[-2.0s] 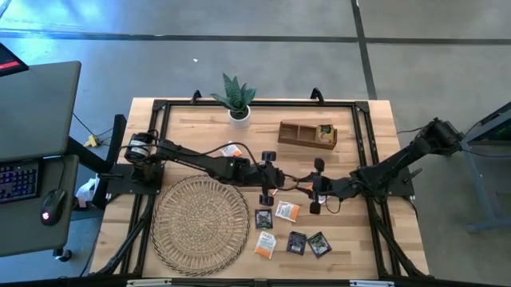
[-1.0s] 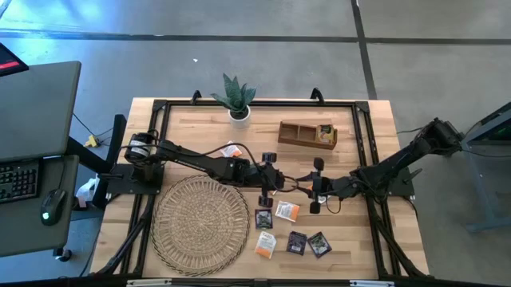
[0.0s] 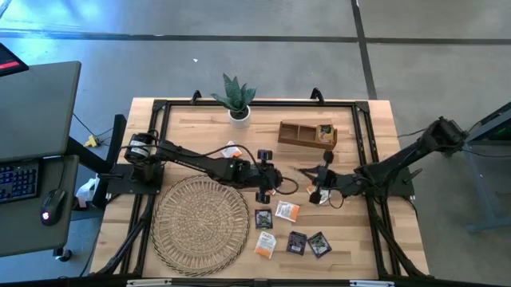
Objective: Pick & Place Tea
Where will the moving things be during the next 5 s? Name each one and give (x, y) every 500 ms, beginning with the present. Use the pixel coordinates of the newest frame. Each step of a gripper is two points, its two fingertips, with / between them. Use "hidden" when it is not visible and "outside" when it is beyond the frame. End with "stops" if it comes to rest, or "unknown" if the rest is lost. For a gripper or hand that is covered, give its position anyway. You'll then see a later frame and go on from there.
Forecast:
wooden organizer box: (307, 135) (307, 135) (307, 135) (307, 135) (307, 135) (307, 135) (307, 135) (306, 136) (303, 143) (303, 147) (304, 147)
dark tea bag: (296, 170) (307, 149) (319, 128) (320, 130) (322, 131) (323, 133) (323, 134) (322, 135) (321, 143) (323, 148) (323, 148)
robot's left gripper: (279, 170)/(278, 176) (263, 145)/(265, 153) (257, 141)/(259, 149) (252, 138)/(254, 146) (242, 136)/(245, 144) (242, 136)/(245, 144) (242, 136)/(244, 144) (242, 136)/(244, 144) (240, 137)/(243, 145) (228, 126)/(232, 135) (229, 146)/(231, 153)
robot's right gripper: (298, 170)/(298, 169) (327, 142)/(327, 142) (326, 136)/(326, 136) (325, 136)/(327, 134) (324, 142)/(326, 138) (326, 140)/(329, 136) (319, 136)/(322, 133) (325, 141)/(325, 141) (319, 154)/(319, 153) (305, 158)/(305, 158) (295, 190)/(295, 190)

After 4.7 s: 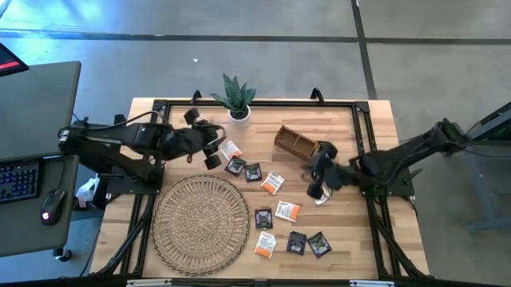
white and orange tea bag: (231, 151) (231, 151) (231, 151) (231, 151) (231, 151) (232, 149) (250, 147) (277, 140) (290, 133) stops
robot's left gripper: (223, 127)/(227, 136) (226, 144)/(229, 151) (224, 144)/(228, 150) (218, 133)/(223, 138) (222, 143)/(225, 148) (223, 146)/(225, 148) (243, 142)/(243, 142) (271, 137)/(271, 137) (285, 128)/(285, 128) (283, 121)/(283, 123) (280, 126)/(281, 130)
robot's right gripper: (301, 168)/(301, 168) (289, 193)/(290, 193) (277, 191)/(279, 186) (276, 192)/(278, 187) (276, 192)/(278, 187) (276, 192)/(278, 188) (281, 199)/(282, 194) (307, 202)/(308, 197) stops

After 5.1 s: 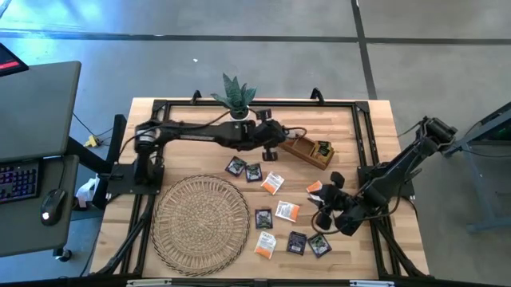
white and orange tea bag: (272, 183) (272, 183) (272, 183) (272, 183) (272, 183) (272, 184) (271, 184) (271, 184) (277, 171) (284, 155) (291, 140)
robot's left gripper: (277, 128)/(278, 132) (255, 148)/(255, 152) (270, 169)/(269, 173) (277, 170)/(276, 174) (274, 165)/(274, 169) (275, 169)/(274, 175) (273, 166)/(272, 176) (273, 167)/(273, 177) (273, 170)/(273, 173) (273, 164)/(273, 164) (289, 129)/(289, 130)
robot's right gripper: (307, 198)/(309, 193) (287, 198)/(289, 194) (285, 198)/(287, 193) (283, 191)/(285, 187) (281, 190)/(282, 186) (279, 188)/(281, 183) (279, 188)/(281, 183) (280, 188)/(281, 184) (279, 187)/(281, 183) (292, 188)/(293, 183) (306, 182)/(309, 178)

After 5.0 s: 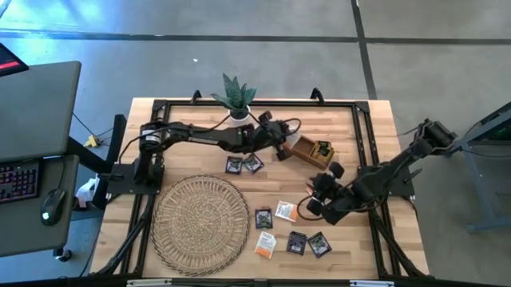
robot's left gripper: (289, 129)/(289, 130) (289, 124)/(289, 124) (287, 123)/(287, 123) (284, 122)/(288, 125) (280, 122)/(284, 129) (241, 135)/(244, 142) (248, 159)/(250, 167) (248, 162)/(250, 170) (252, 173)/(252, 181) (253, 177)/(252, 185) (252, 177)/(251, 185)
robot's right gripper: (306, 182)/(309, 178) (307, 184)/(309, 180) (307, 185)/(309, 181) (306, 185)/(309, 181) (305, 186)/(307, 182) (300, 203)/(302, 198) (304, 215)/(305, 211) (304, 215)/(304, 211) (304, 215)/(304, 211) (304, 215)/(304, 210) (296, 211)/(295, 206)

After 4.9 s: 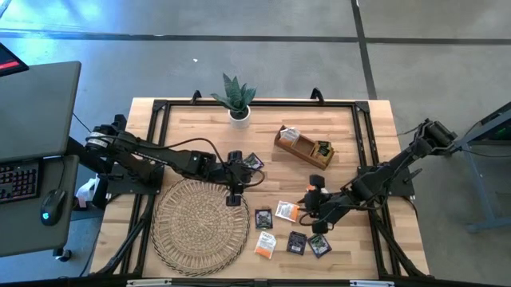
white and orange tea bag: (287, 211) (287, 211) (287, 211) (286, 205) (286, 181) (287, 144) (285, 136) stops
robot's right gripper: (298, 210)/(298, 204) (286, 195)/(287, 190) (279, 204)/(278, 195) (282, 205)/(282, 196) (280, 187)/(281, 186) (292, 131)/(292, 131) (291, 124)/(291, 124) (285, 128)/(288, 126) (282, 139)/(285, 135) (286, 193)/(288, 186) (321, 200)/(328, 198)

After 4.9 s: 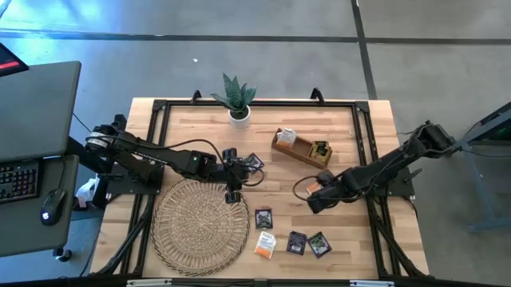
white and orange tea bag: (319, 192) (319, 192) (319, 191) (315, 189) (310, 189) (308, 190) (308, 191) (304, 192) (297, 182) (283, 154) hidden
robot's left gripper: (247, 172)/(247, 180) (247, 172)/(247, 180) (246, 173)/(247, 180) (246, 172)/(247, 180) (246, 172)/(247, 180) (246, 172)/(247, 180) (246, 172)/(247, 180) (246, 172)/(247, 180) (239, 160)/(241, 168) (226, 138)/(230, 146) (214, 134)/(218, 141)
robot's right gripper: (320, 200)/(326, 196) (323, 196)/(331, 195) (325, 198)/(332, 197) (324, 189)/(327, 188) (319, 186)/(319, 186) (310, 188)/(311, 187) (312, 189)/(318, 184) (308, 185)/(311, 182) (300, 178)/(300, 178) (282, 129)/(282, 129) (285, 130)/(285, 130)

